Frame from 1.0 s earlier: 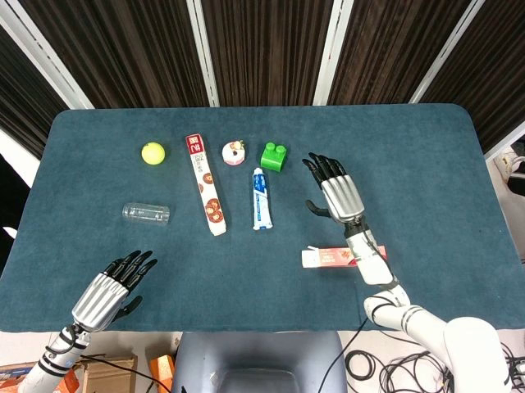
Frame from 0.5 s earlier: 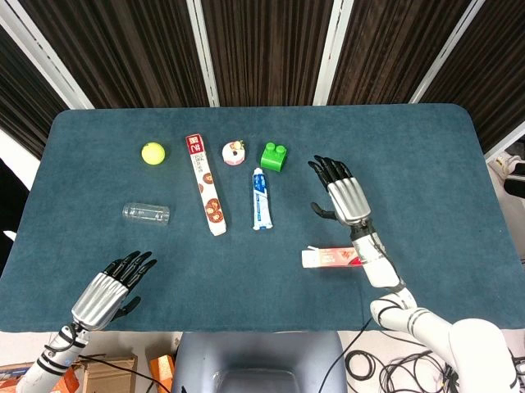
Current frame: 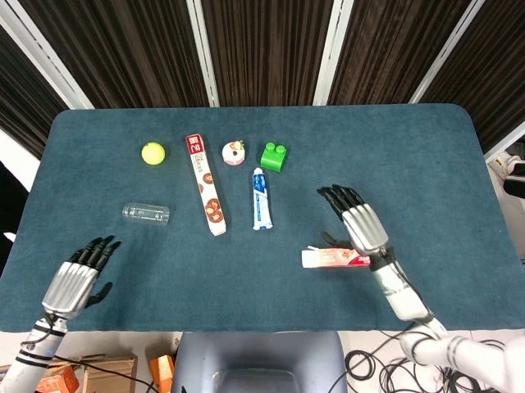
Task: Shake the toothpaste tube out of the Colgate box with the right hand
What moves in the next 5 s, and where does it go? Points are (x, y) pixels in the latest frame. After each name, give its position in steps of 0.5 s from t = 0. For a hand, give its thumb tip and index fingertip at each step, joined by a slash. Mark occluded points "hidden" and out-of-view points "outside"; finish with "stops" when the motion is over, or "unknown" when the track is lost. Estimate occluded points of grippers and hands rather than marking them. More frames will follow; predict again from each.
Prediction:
Colgate toothpaste box: (345, 257) (345, 257) (345, 257) (345, 257) (346, 256) (349, 252) (353, 244) (363, 246) (376, 239) (380, 240) (362, 241)
pale pink toothpaste tube: hidden hidden hidden hidden hidden hidden hidden hidden (321, 256) (321, 267) (321, 267)
left robot hand: (111, 283)/(121, 242) (95, 281)/(98, 237) (99, 283)/(103, 239) (102, 285)/(107, 242) (106, 287)/(113, 245) (108, 288)/(116, 247) stops
right robot hand: (322, 233)/(317, 190) (349, 267)/(337, 230) (356, 270)/(346, 239) (357, 269)/(349, 242) (359, 267)/(354, 243) (362, 265)/(357, 239) (366, 257)/(359, 231) (374, 255)/(361, 235) (387, 252)/(375, 229) (405, 255)/(397, 225) (378, 255)/(374, 229)

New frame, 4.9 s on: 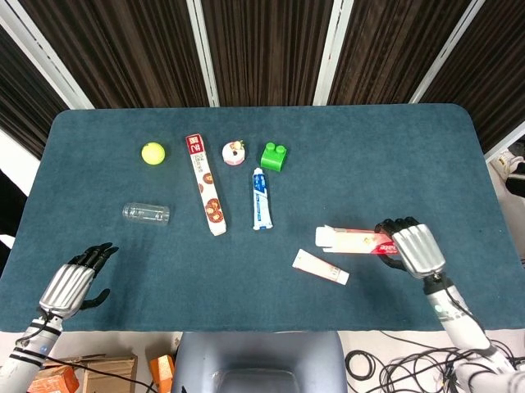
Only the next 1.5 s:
left robot hand: (109, 290)/(118, 248) (110, 290)/(120, 248) (110, 289)/(119, 247) (105, 285)/(110, 241)
right robot hand: (379, 255)/(375, 229) (376, 255)/(370, 227) (384, 256)/(384, 216) (426, 276)/(442, 231)

